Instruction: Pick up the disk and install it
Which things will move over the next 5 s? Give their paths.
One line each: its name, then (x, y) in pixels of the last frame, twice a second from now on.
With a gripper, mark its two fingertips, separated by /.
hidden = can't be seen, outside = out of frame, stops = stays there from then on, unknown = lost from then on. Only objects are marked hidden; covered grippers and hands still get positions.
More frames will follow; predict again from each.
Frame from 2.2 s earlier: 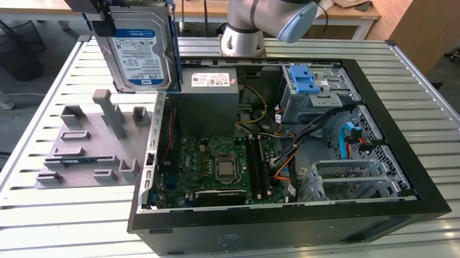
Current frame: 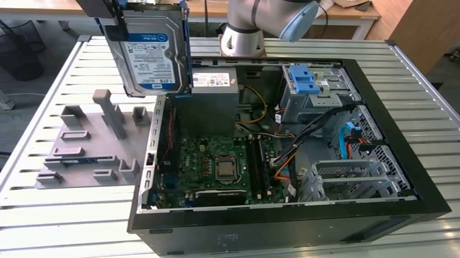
hard disk in blue caddy: (151, 51) (153, 51) (156, 51) (158, 51) (160, 51) (165, 51) (168, 51) (172, 51) (176, 51) (180, 51) (183, 51)
black robot gripper: (118, 40)/(120, 33) (121, 40)/(123, 33) (124, 40)/(126, 33) (127, 40)/(129, 33) (130, 40)/(132, 33) (135, 40)/(137, 33) (139, 40)/(141, 33) (144, 40)/(145, 33) (148, 40)/(150, 33) (153, 40)/(154, 33) (157, 40)/(159, 33)

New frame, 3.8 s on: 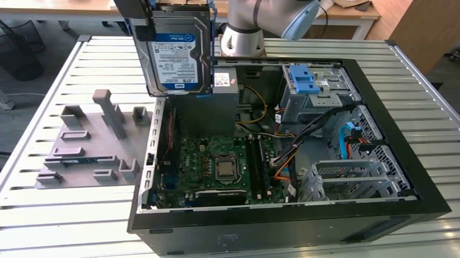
hard disk in blue caddy: (175, 51) (179, 51) (182, 51) (186, 51) (190, 51) (194, 51) (199, 51) (203, 51) (207, 51) (211, 51) (215, 51)
black robot gripper: (147, 40)/(148, 33) (151, 40)/(153, 33) (156, 40)/(157, 33) (160, 40)/(162, 33) (164, 40)/(165, 33) (168, 40)/(169, 33) (173, 40)/(174, 33) (177, 40)/(178, 33) (182, 41)/(182, 34) (186, 41)/(187, 34) (191, 41)/(192, 34)

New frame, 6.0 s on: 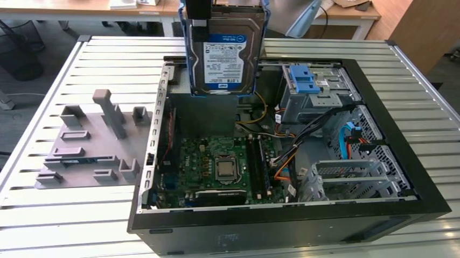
hard disk in blue caddy: (224, 52) (228, 52) (230, 52) (230, 52) (231, 53) (233, 54) (239, 54) (246, 55) (252, 56) (256, 59) (258, 61)
black robot gripper: (201, 41)/(201, 34) (205, 41)/(206, 34) (206, 42)/(207, 34) (206, 42)/(207, 34) (208, 43)/(209, 36) (210, 44)/(211, 37) (217, 44)/(217, 37) (224, 45)/(224, 38) (232, 46)/(232, 39) (236, 48)/(236, 41) (238, 50)/(238, 43)

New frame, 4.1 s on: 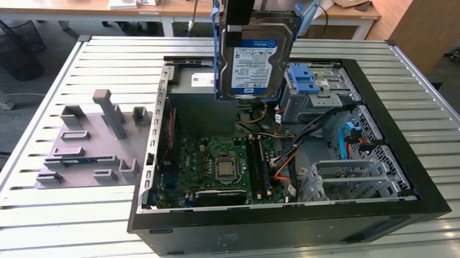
hard disk in blue caddy: (254, 57) (256, 59) (258, 61) (259, 62) (260, 63) (260, 64) stops
black robot gripper: (234, 47)/(234, 39) (236, 49)/(236, 42) (238, 50)/(238, 43) (239, 51)/(239, 44) (239, 52)/(239, 45) (240, 53)/(240, 45) (240, 54)/(240, 46) stops

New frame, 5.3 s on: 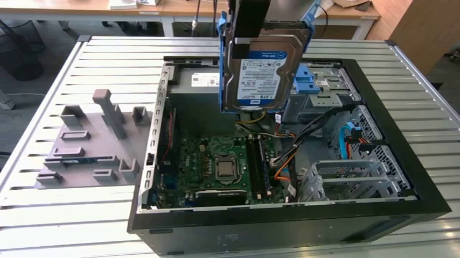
hard disk in blue caddy: (261, 68) (262, 72) (263, 75) (264, 79) (266, 82) (270, 84) (276, 85) (281, 86) (282, 89) (284, 93) (287, 99)
black robot gripper: (241, 58)/(241, 50) (241, 62)/(241, 54) (242, 66)/(242, 58) (243, 69)/(242, 61) (244, 73)/(243, 65) (248, 75)/(247, 67) (254, 76)/(253, 68) (260, 77)/(259, 69) (261, 80)/(260, 72) (262, 86)/(262, 77) (264, 93)/(263, 84)

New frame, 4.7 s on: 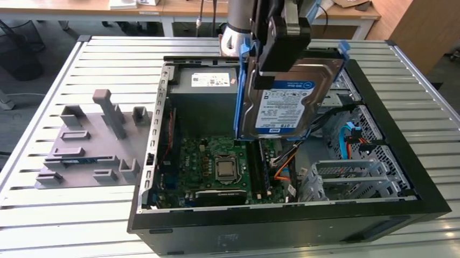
hard disk in blue caddy: (285, 95) (288, 101) (294, 106) (300, 110) (307, 112) (311, 114) (316, 117) (321, 119) (325, 121) (329, 122) (333, 124)
black robot gripper: (263, 89)/(262, 80) (265, 96)/(264, 87) (271, 101)/(269, 92) (278, 105)/(277, 96) (285, 107)/(284, 98) (291, 110)/(289, 100) (296, 114)/(294, 104) (301, 117)/(299, 107) (306, 118)/(304, 109) (311, 120)/(309, 111) (316, 122)/(313, 113)

